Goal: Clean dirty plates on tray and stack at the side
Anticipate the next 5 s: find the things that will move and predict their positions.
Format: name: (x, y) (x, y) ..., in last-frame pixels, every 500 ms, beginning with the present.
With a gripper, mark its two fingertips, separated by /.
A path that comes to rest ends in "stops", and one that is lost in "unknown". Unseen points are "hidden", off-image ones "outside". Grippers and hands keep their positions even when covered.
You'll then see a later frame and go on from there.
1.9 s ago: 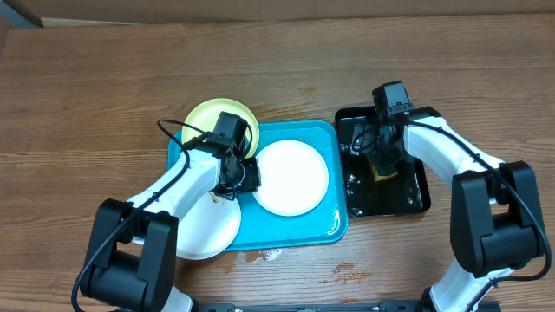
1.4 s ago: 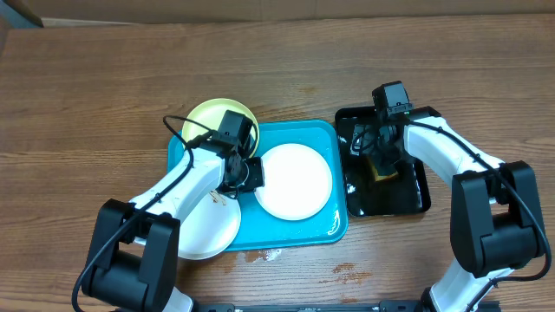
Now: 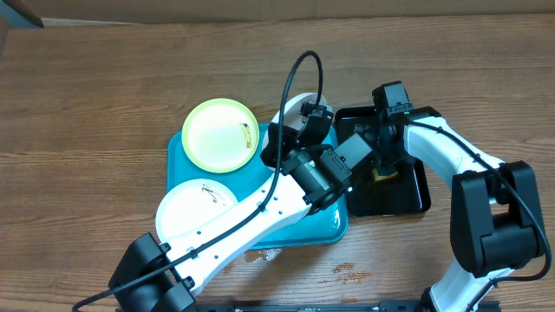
pinkish white plate: (297, 131) (294, 127) (296, 127) (206, 108) (117, 101) (98, 140) (100, 144) stops
yellow plate: (220, 135) (220, 135) (220, 135) (220, 135) (220, 135) (220, 135) (220, 135) (220, 135) (220, 135) (220, 135) (245, 142)
robot's left gripper: (270, 126)/(270, 126) (267, 123)/(268, 123) (269, 128)/(269, 128) (218, 111)/(218, 110) (68, 133)/(68, 133) (71, 163)/(71, 163) (71, 165)/(99, 135) (143, 122)/(172, 107) (175, 130)/(201, 123) (182, 143)/(201, 138) (207, 145)/(218, 142)

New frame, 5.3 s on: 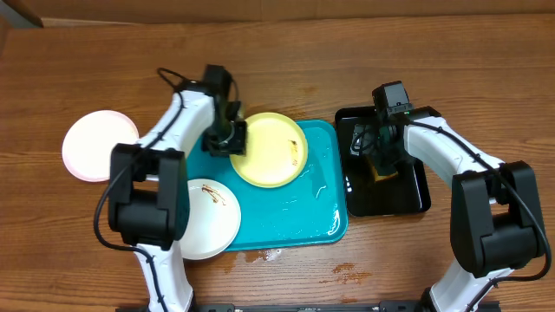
yellow plate: (269, 150) (286, 161) (287, 162) (280, 161) stops
yellow-green sponge: (382, 168) (382, 168) (382, 168) (382, 168) (371, 172) (375, 178) (376, 185) (379, 181) (375, 173) stops
robot's left gripper: (233, 154)/(246, 153) (250, 159)/(260, 159) (249, 166)/(252, 166) (241, 169)/(246, 168) (239, 169)/(246, 168) (239, 169)/(247, 167) (239, 169)/(247, 167) (239, 167)/(248, 165) (241, 164)/(250, 162) stops
robot's right gripper: (358, 148)/(396, 153) (358, 148)/(396, 153) (358, 148)/(396, 153) (354, 158)/(391, 163) (369, 165)/(375, 166) (367, 176)/(385, 178) (375, 185)/(382, 186) (362, 165)/(385, 169) (362, 154)/(382, 158) (366, 165)/(388, 169) (377, 173)/(378, 173)

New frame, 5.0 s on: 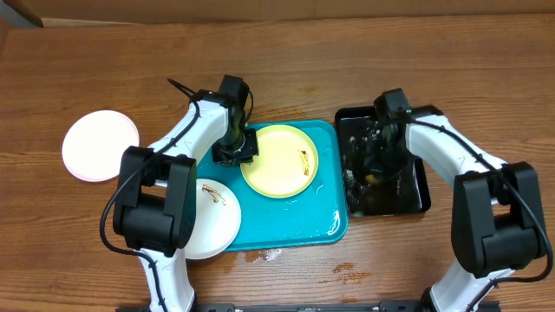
yellow-green sponge: (373, 174) (376, 161) (378, 166) (376, 167) (353, 152) (300, 145) hidden hidden hidden hidden hidden
robot's right gripper: (377, 173)/(378, 173) (379, 161)/(380, 161) (381, 166)/(382, 167) (379, 167)/(380, 167) (356, 160)/(357, 160) (301, 153)/(301, 153) (292, 139)/(293, 139) (300, 137)/(300, 137) (298, 130)/(299, 130) (306, 138)/(307, 137) (313, 146)/(314, 146)

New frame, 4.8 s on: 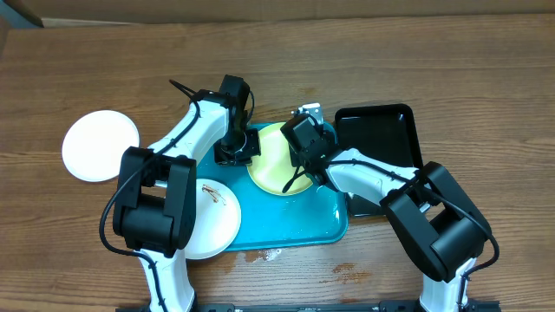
yellow-green sponge: hidden hidden hidden hidden hidden hidden hidden hidden hidden (388, 163) (383, 144)
robot's right gripper: (311, 142)/(311, 142) (313, 152)/(313, 151) (306, 160)/(306, 160) (307, 161)/(308, 161) (316, 166)/(317, 166) (319, 157)/(320, 157) (310, 141)/(311, 141) (327, 112)/(328, 113) (392, 148)/(393, 148) (376, 150)/(405, 156) (382, 161)/(409, 165)

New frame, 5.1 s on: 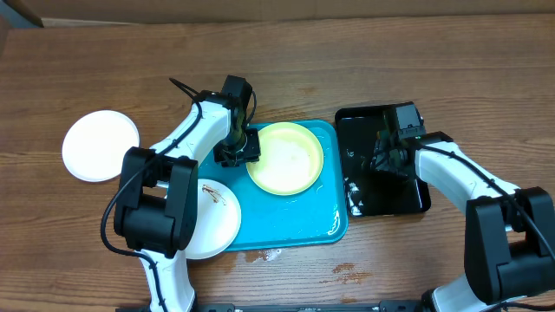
yellow plate: (284, 159) (286, 159) (284, 149) (282, 137) (285, 119) (286, 117) (289, 117) (295, 119) (247, 122) (120, 114) (80, 140)
robot's left gripper: (238, 164)/(253, 161) (250, 162)/(250, 162) (240, 139)/(240, 139) (250, 125)/(250, 125) (260, 114)/(260, 114) (260, 112)/(260, 112) (261, 110)/(261, 110) (265, 114)/(265, 114) (225, 107)/(226, 107) (77, 131)/(77, 131) (55, 159)/(56, 156)

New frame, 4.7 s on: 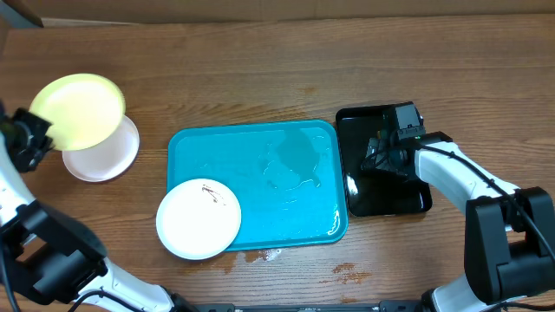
yellow plate: (77, 112) (82, 154) (60, 188) (53, 200) stops
stained white plate: (199, 219) (199, 219) (199, 219) (199, 219) (199, 219) (199, 219) (202, 217) (212, 209) (223, 202) (238, 193) (249, 187)
robot's left gripper: (52, 146)/(52, 146) (49, 169)/(60, 146) (61, 178)/(76, 143) (78, 144)/(103, 109) (189, 160)/(223, 147) (177, 198)/(200, 189) (150, 235)/(171, 219) (165, 239)/(180, 226) (185, 220)/(202, 206) (202, 201)/(222, 190) (210, 211)/(230, 203)

